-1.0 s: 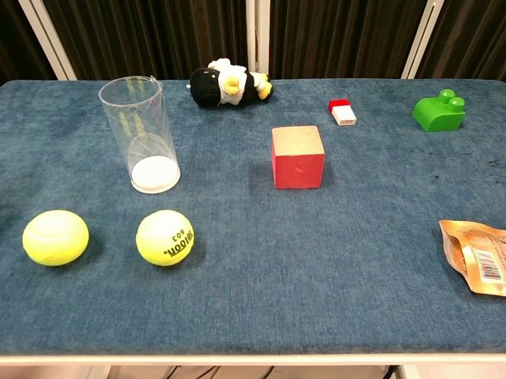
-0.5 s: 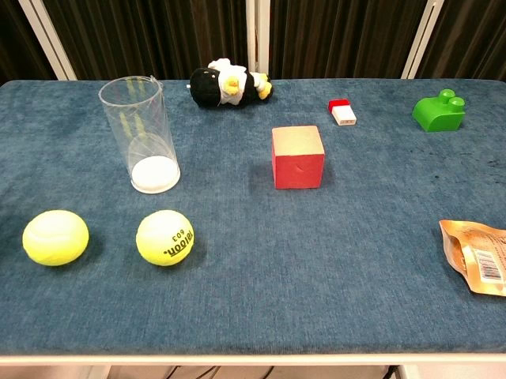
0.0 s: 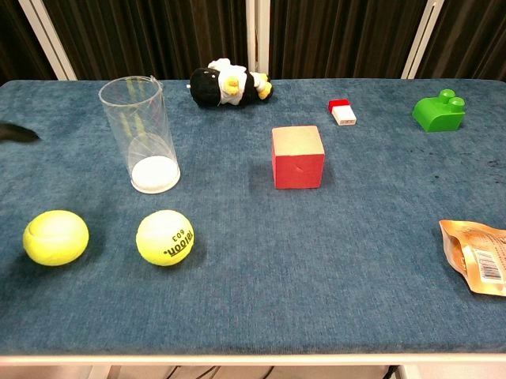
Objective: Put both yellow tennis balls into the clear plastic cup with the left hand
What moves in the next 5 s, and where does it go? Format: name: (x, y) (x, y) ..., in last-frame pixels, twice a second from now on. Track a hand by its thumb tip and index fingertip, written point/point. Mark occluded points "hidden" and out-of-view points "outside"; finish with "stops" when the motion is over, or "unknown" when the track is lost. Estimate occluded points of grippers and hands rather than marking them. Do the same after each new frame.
yellow tennis ball: (55, 238) (55, 238) (49, 229) (35, 163) (61, 28) (110, 51) (151, 160) stops
yellow tennis ball with black lettering: (164, 238) (164, 238) (164, 238) (164, 238) (164, 238) (164, 238) (164, 238) (164, 238) (164, 238) (155, 239) (128, 197)
left robot hand: (0, 249)/(40, 139) (23, 280)/(88, 189) (48, 266)/(84, 216) (45, 197)/(65, 145) (82, 67)/(89, 4) (124, 83)/(138, 33) (123, 97)/(154, 4) (104, 193)/(153, 119) (127, 256)/(194, 180) (152, 278)/(200, 224) (147, 235)/(166, 200)

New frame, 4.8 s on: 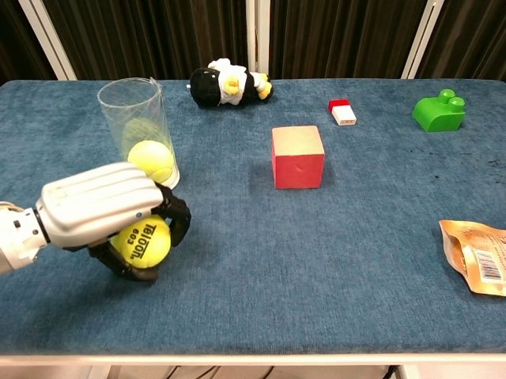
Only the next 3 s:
yellow tennis ball with black lettering: (141, 240) (110, 133) (106, 86) (106, 51) (122, 84) (137, 123) (138, 125)
left robot hand: (157, 276)/(174, 244) (133, 175)/(153, 133) (135, 124)/(147, 86) (139, 85)/(145, 48) (139, 94)/(161, 31) (133, 96)/(171, 4) outside

